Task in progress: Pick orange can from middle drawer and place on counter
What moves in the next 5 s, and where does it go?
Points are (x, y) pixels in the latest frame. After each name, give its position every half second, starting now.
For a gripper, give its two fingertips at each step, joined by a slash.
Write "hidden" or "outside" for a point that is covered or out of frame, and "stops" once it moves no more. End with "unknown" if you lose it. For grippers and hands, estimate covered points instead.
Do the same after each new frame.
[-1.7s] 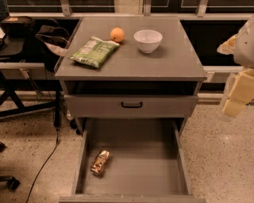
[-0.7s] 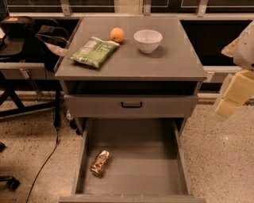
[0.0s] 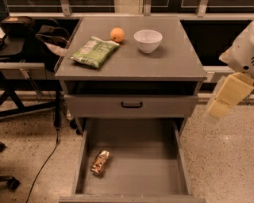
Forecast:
robot gripper: (210, 120)/(219, 58) (200, 127)/(214, 68) (184, 128)/(206, 74) (172, 129)/(198, 76) (173, 131)/(194, 76) (164, 144)/(176, 85) (157, 155)/(160, 94) (152, 162)/(151, 101) (145, 162)/(149, 104) (132, 159)/(144, 107) (119, 154)/(137, 109)

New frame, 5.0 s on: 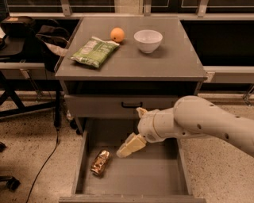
robot gripper: (119, 154)/(137, 109) (115, 154)/(134, 110) (110, 156)/(130, 114) (105, 160)/(126, 120) (99, 167)/(121, 127) (96, 171)/(120, 132) (95, 173)/(120, 136) (94, 174)/(120, 140) (93, 173)/(120, 142) (92, 173)/(119, 143) (91, 174)/(116, 143)

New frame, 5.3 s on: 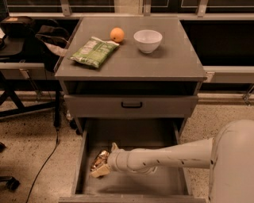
orange can: (100, 162) (100, 162) (100, 162) (100, 162) (100, 162) (100, 162) (100, 161) (100, 161) (100, 161) (100, 160) (100, 157)
robot gripper: (91, 174)/(114, 143) (89, 175)/(112, 144) (87, 175)/(111, 145) (85, 175)/(110, 146) (85, 174)/(110, 147) (87, 175)/(111, 148) (87, 173)/(110, 149) (88, 171)/(110, 149) (89, 170)/(110, 149) (88, 170)/(109, 148) (88, 168)/(109, 145)

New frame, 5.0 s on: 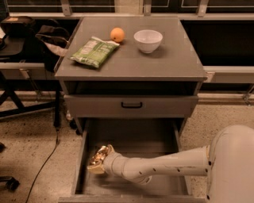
orange can: (100, 157) (100, 147) (106, 133) (108, 132) (109, 132) (112, 131) (114, 129) (114, 121) (114, 109) (112, 108) (110, 101)
robot gripper: (88, 168)/(109, 145) (88, 159)/(109, 136) (95, 144)/(116, 122) (97, 143)/(118, 121) (97, 143)/(119, 121) (99, 142)/(123, 119) (100, 141)/(125, 117) (99, 133)/(126, 107) (98, 122)/(127, 95) (96, 122)/(126, 95) (92, 115)/(123, 86)

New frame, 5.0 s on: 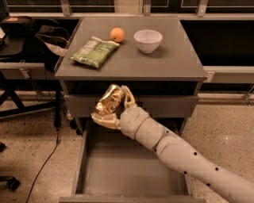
orange can: (110, 101) (105, 89) (103, 71) (106, 65) (109, 58) (118, 49) (127, 43) (130, 42) (133, 45) (134, 49) (134, 52)
robot gripper: (92, 115)/(123, 86) (86, 104)/(120, 74) (83, 84)/(121, 57) (84, 75)/(124, 51) (87, 68)/(128, 47) (97, 59)/(137, 40) (106, 52)/(147, 36) (111, 49)/(151, 35) (113, 51)/(153, 39) (115, 54)/(153, 43) (115, 57)/(152, 46)

